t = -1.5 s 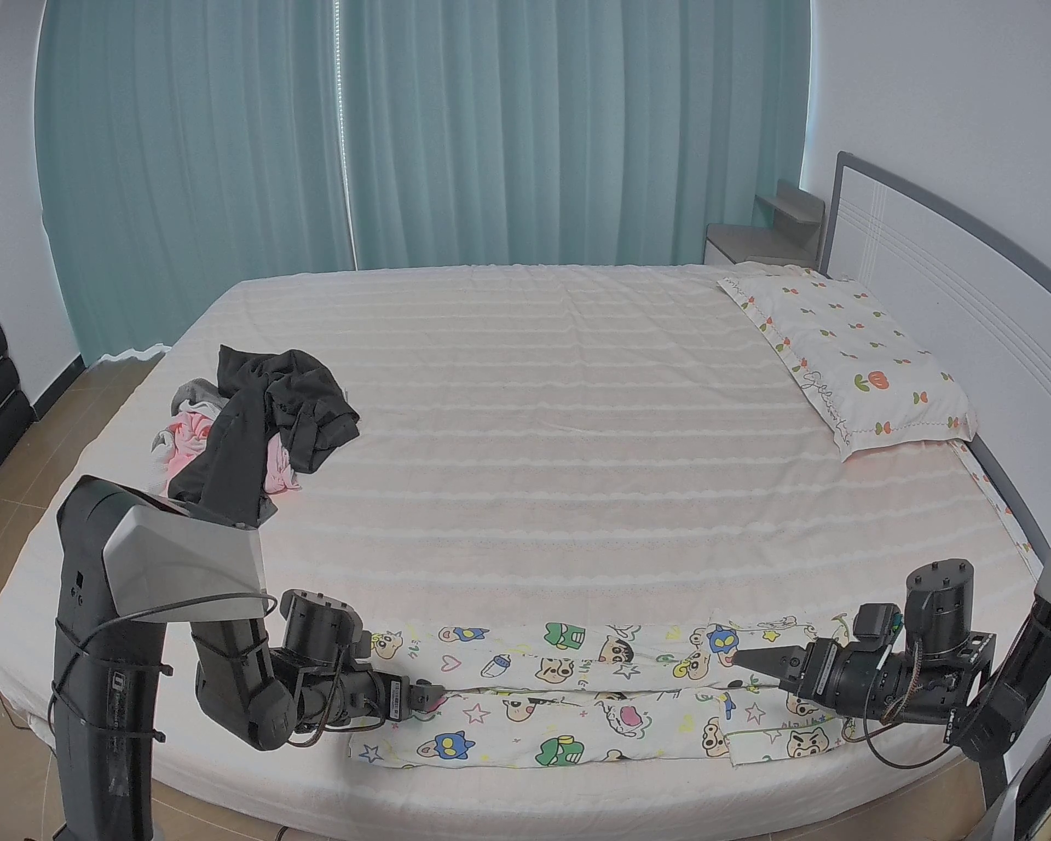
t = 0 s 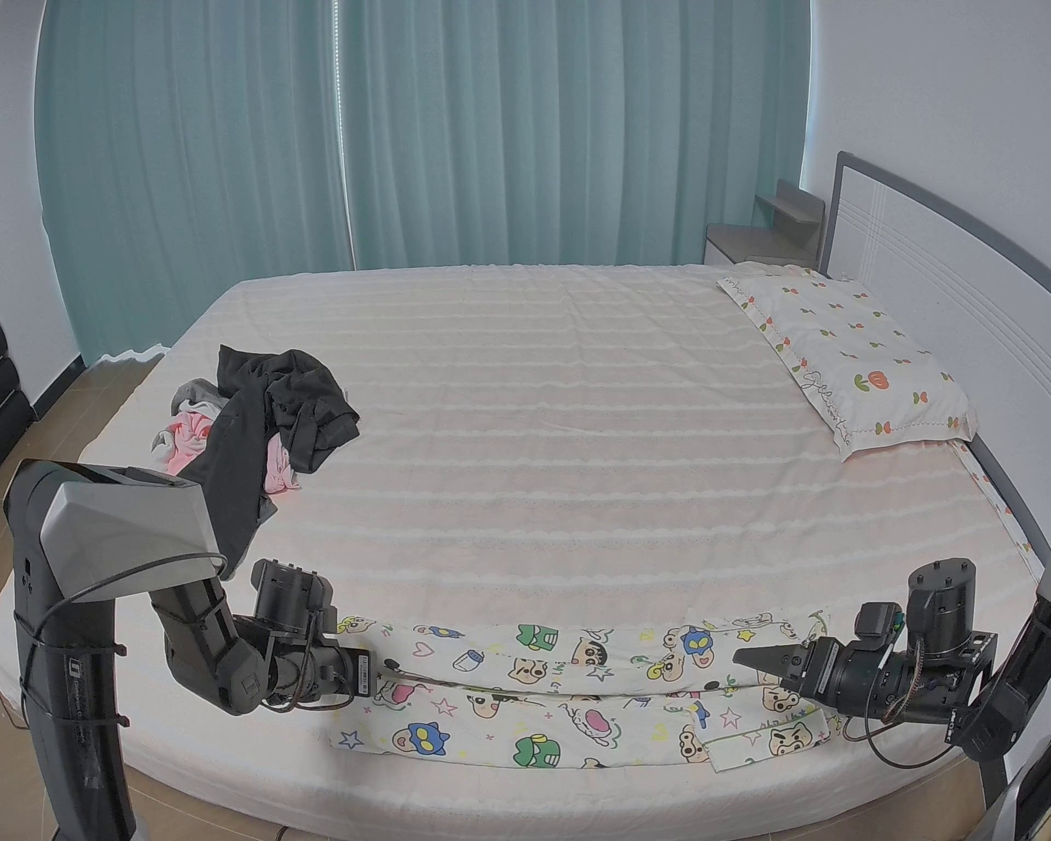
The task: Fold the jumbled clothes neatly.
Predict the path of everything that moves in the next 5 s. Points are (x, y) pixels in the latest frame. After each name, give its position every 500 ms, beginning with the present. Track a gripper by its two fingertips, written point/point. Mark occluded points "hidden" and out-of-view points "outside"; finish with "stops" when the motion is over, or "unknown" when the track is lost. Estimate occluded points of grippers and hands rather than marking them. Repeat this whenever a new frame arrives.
white cartoon-print garment: (583, 692) (522, 686) (460, 681) (412, 677) (399, 674) (448, 671) (494, 670) (519, 677) (522, 671) (524, 665) (537, 662)
robot's left gripper: (358, 665)/(362, 666) (317, 651)/(320, 651) (229, 620)/(232, 620) (155, 581)/(157, 580) (189, 573)/(192, 572) (338, 570)/(343, 570) (527, 592)/(532, 591) (550, 581)/(591, 573) (483, 577)/(577, 554) (412, 635)/(501, 598) (400, 628)/(476, 585)

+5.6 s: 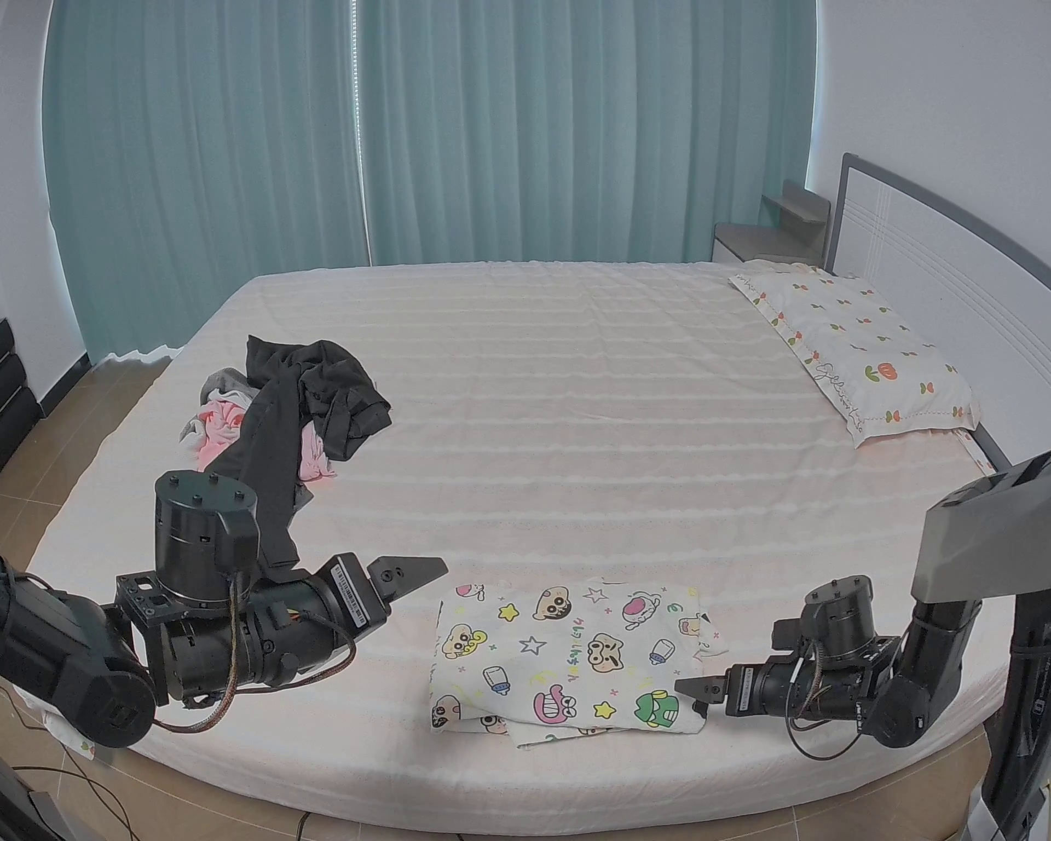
white cartoon-print garment: (571, 660) (577, 663) (583, 666) (587, 669) (583, 669) (583, 669) (583, 668) (584, 666) (586, 664) (586, 670) (586, 680)
robot's right gripper: (677, 683)/(737, 682) (669, 709)/(711, 703) (712, 702)/(715, 702) (717, 701)/(735, 698) (685, 622)/(745, 625) (665, 591)/(720, 600) (680, 602)/(685, 604) (706, 580)/(709, 581) (716, 577)/(719, 578) (703, 568)/(755, 590) (714, 601)/(768, 620)

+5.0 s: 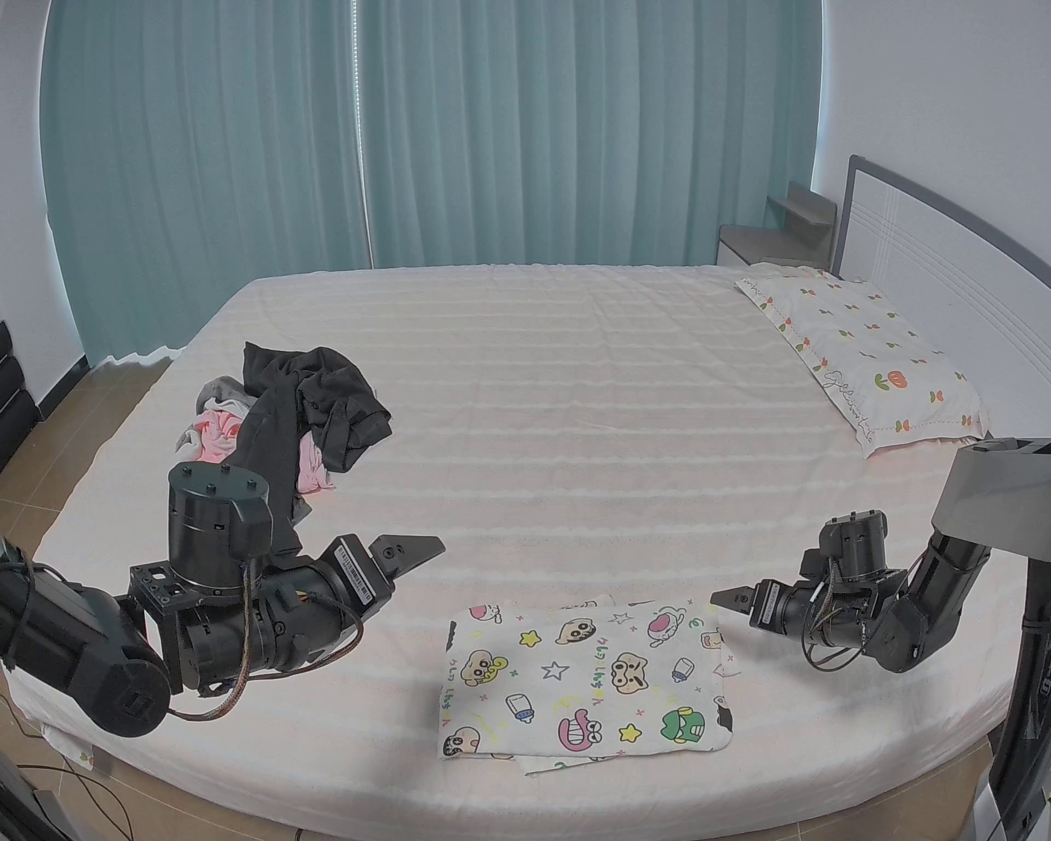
white cartoon-print garment: (586, 680) (588, 705) (588, 705) (588, 705) (588, 705) (587, 705) (587, 705) (586, 704) stops
robot's left gripper: (375, 607)/(438, 550) (390, 631)/(460, 582) (392, 679)/(474, 660) (409, 670)/(483, 671) (425, 679)/(496, 681) (448, 684)/(519, 689) (482, 692)/(489, 692) (483, 679)/(489, 679) (478, 679)/(485, 679) (470, 678)/(476, 678) (459, 674)/(466, 674)
robot's right gripper: (714, 601)/(768, 620) (711, 637)/(766, 650) (701, 664)/(756, 662) (695, 679)/(749, 675) (672, 701)/(729, 693) (648, 720)/(706, 707) (674, 705)/(678, 704) (675, 702)/(678, 701) (674, 700)/(677, 700) (670, 697)/(673, 697) (664, 695)/(667, 694)

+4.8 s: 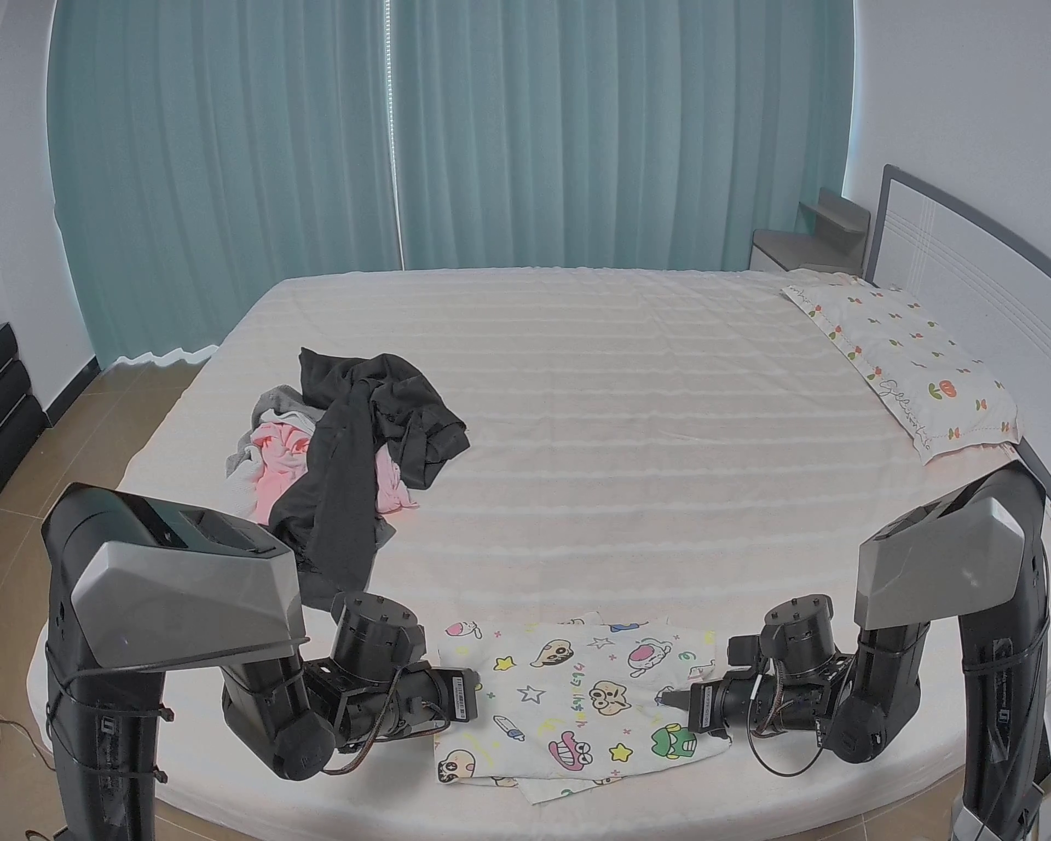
white cartoon-print garment: (580, 703) (575, 708) (570, 713) (565, 715) (561, 716) (560, 715) (560, 715) (560, 715) (560, 715) (563, 713) (567, 710)
robot's left gripper: (462, 674)/(468, 675) (458, 675)/(465, 675) (458, 679)/(464, 679) (443, 686)/(449, 686) (402, 688)/(474, 687) (370, 689)/(441, 689) (360, 681)/(421, 660) stops
robot's right gripper: (665, 695)/(668, 694) (664, 695)/(668, 695) (641, 701)/(700, 692) (670, 724)/(731, 709) (673, 728)/(735, 712) (686, 713)/(748, 697) (658, 646)/(712, 653) (644, 641)/(697, 650) (646, 643)/(682, 649) (674, 618)/(676, 618) (667, 605)/(683, 609)

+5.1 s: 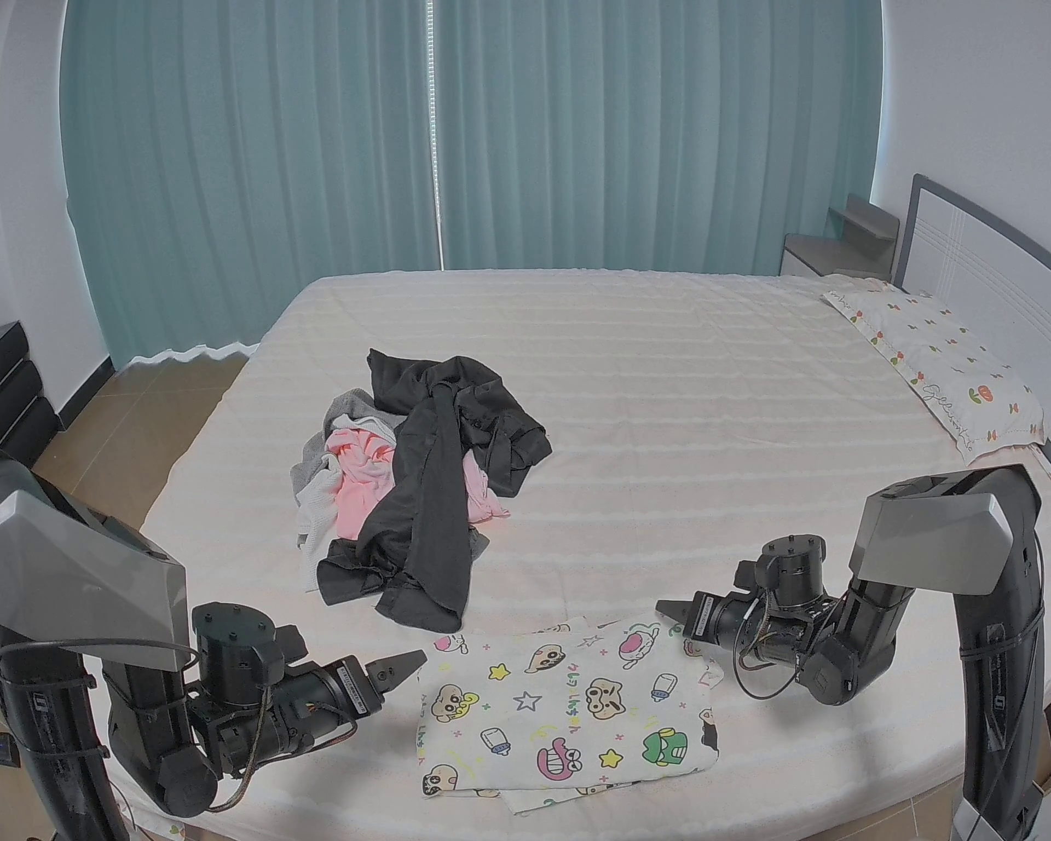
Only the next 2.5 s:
robot's left gripper: (359, 681)/(420, 657) (351, 649)/(414, 626) (273, 576)/(347, 560) (108, 551)/(182, 556) outside/(34, 616) (17, 690)/(86, 707)
robot's right gripper: (657, 602)/(695, 612) (707, 585)/(760, 602) (821, 542)/(868, 558) (949, 638)/(989, 620) (988, 704)/(1049, 655) (1007, 693)/outside

